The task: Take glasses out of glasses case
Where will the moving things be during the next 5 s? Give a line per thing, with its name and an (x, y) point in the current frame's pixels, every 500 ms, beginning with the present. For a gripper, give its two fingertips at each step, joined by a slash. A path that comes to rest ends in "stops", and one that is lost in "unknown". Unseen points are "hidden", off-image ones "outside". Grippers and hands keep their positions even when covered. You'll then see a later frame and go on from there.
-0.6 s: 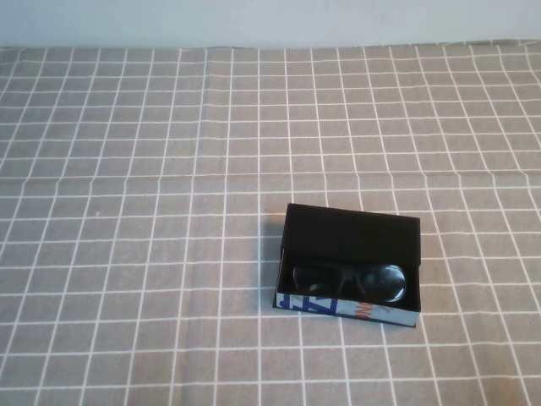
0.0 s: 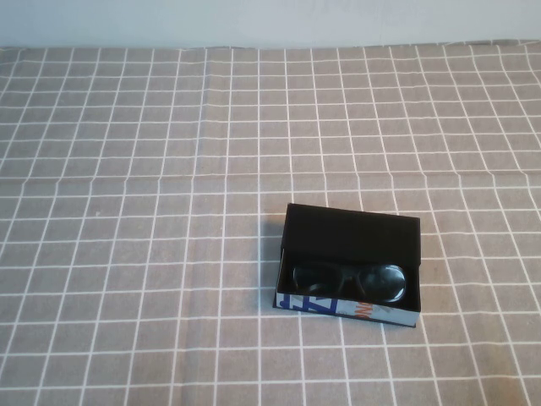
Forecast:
black-framed glasses: (349, 282) (349, 282) (349, 282) (349, 282) (349, 282) (349, 282) (350, 284) (352, 291) (352, 289) (367, 266) (436, 224)
robot's right gripper: outside outside outside outside outside outside (416, 205)/(416, 205) (355, 286)/(357, 266) (351, 290)/(354, 268) (354, 266)/(355, 261) (442, 198)/(448, 196)

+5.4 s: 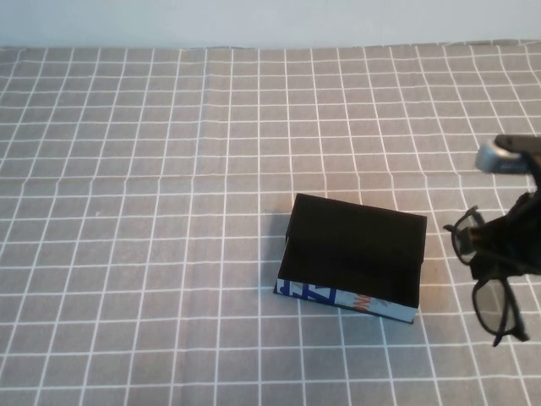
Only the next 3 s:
black-framed glasses: (485, 276) (479, 284) (473, 292) (467, 300) stops
robot's right gripper: (486, 265)/(493, 265) (459, 297)/(483, 299) (515, 184)/(527, 184) outside outside outside outside

